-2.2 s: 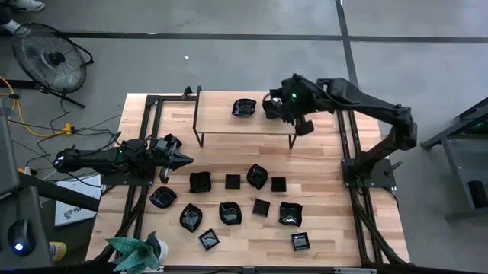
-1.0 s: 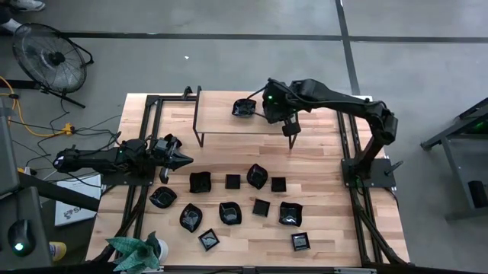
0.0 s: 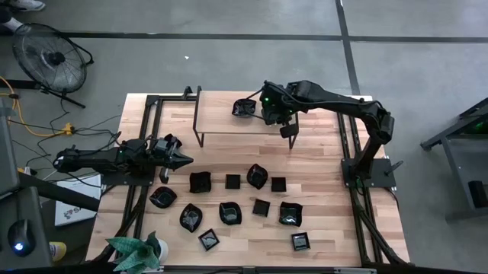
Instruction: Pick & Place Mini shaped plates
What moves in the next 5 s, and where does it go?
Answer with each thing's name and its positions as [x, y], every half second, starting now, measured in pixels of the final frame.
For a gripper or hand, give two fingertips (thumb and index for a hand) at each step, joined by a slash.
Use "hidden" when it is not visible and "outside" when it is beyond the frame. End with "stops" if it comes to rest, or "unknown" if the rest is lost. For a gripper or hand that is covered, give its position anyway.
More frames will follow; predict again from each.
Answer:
robot's right gripper: [276, 117]/[275, 115] [278, 113]/[278, 109] [285, 131]/[285, 127] [293, 154]/[294, 149] [297, 171]/[297, 167] [299, 196]/[298, 191] [301, 207]/[300, 203] [301, 205]/[302, 201] [305, 210]/[309, 208] [300, 214]/[304, 212] [299, 213]/[302, 212]

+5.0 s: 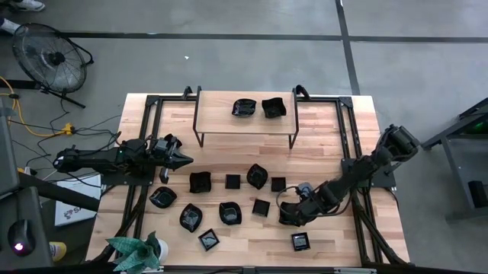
black wavy square dish: [291, 214] [291, 214] [291, 214] [290, 216] [287, 214] [284, 201] [280, 166] [277, 127] [274, 109] [274, 107] [274, 104]
robot's right gripper: [299, 213]/[302, 212] [297, 213]/[301, 212] [296, 216]/[300, 215] [298, 217]/[299, 216] [295, 212]/[295, 212] [291, 200]/[291, 200] [285, 165]/[285, 165] [285, 125]/[285, 125] [281, 103]/[281, 103] stops

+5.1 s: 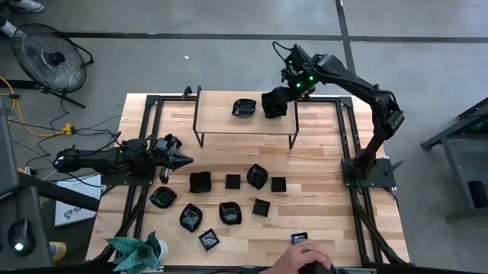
human hand: [299, 272]/[329, 267] [295, 272]/[324, 265] [295, 272]/[324, 265] [299, 272]/[326, 267] [313, 272]/[334, 272] outside outside outside outside outside outside
robot's right gripper: [281, 101]/[281, 101] [280, 103]/[281, 103] [281, 104]/[282, 104] [280, 105]/[283, 104] [284, 107]/[288, 105] [302, 122]/[306, 119] [315, 148]/[319, 145] [306, 170]/[310, 168] [291, 175]/[295, 173] [269, 177]/[277, 176] [261, 173]/[269, 171]

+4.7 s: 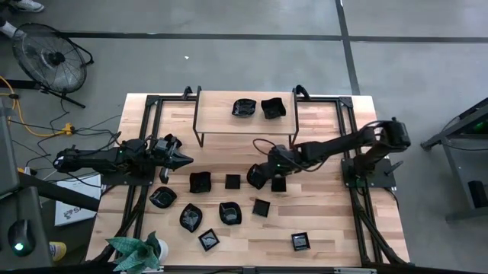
black leaf-shaped dish: [257, 176] [257, 176] [257, 176] [257, 176] [256, 177] [251, 172] [246, 155] [245, 134] [242, 122] [239, 109] [240, 106]
robot's right gripper: [264, 174]/[273, 173] [261, 174]/[268, 172] [261, 175]/[266, 173] [263, 174]/[265, 173] [263, 173]/[264, 173] [260, 170]/[260, 170] [252, 152]/[252, 152] [258, 124]/[258, 124] [259, 106]/[259, 106] [248, 110]/[248, 110] [248, 111]/[248, 111]

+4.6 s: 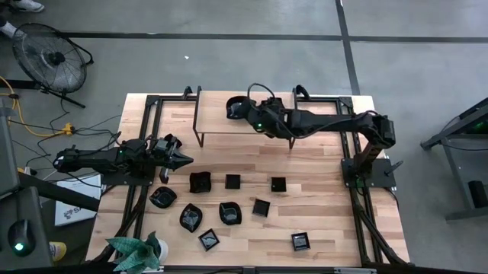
robot's right gripper: [247, 112]/[247, 112] [249, 111]/[249, 111] [251, 111]/[251, 111] [251, 109]/[252, 111] [249, 108]/[252, 110] [248, 105]/[252, 109] [248, 106]/[252, 109] [244, 110]/[249, 112] [247, 117]/[252, 116] [267, 137]/[271, 134] [281, 165]/[283, 160]

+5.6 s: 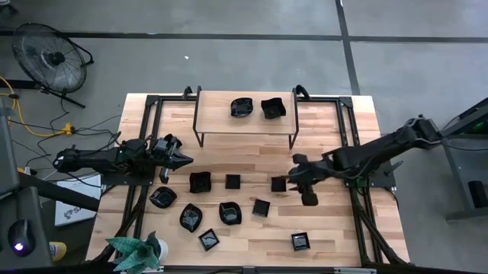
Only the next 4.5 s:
small black square dish: [278, 184] [278, 184] [278, 184] [278, 184] [278, 184] [278, 184] [276, 183] [272, 181] [266, 178] [262, 168]
robot's left gripper: [192, 161]/[192, 161] [192, 161]/[192, 161] [192, 161]/[192, 161] [192, 161]/[192, 161] [192, 161]/[192, 161] [192, 161]/[192, 161] [192, 161]/[192, 161] [192, 161]/[192, 161] [192, 161]/[192, 161] [192, 152]/[192, 152]
robot's right gripper: [289, 190]/[287, 184] [282, 199]/[280, 193] [280, 195]/[278, 188] [279, 195]/[278, 189] [279, 194]/[278, 188] [278, 193]/[278, 190] [278, 190]/[278, 190] [273, 188]/[273, 188] [270, 184]/[270, 184] [265, 176]/[265, 176]

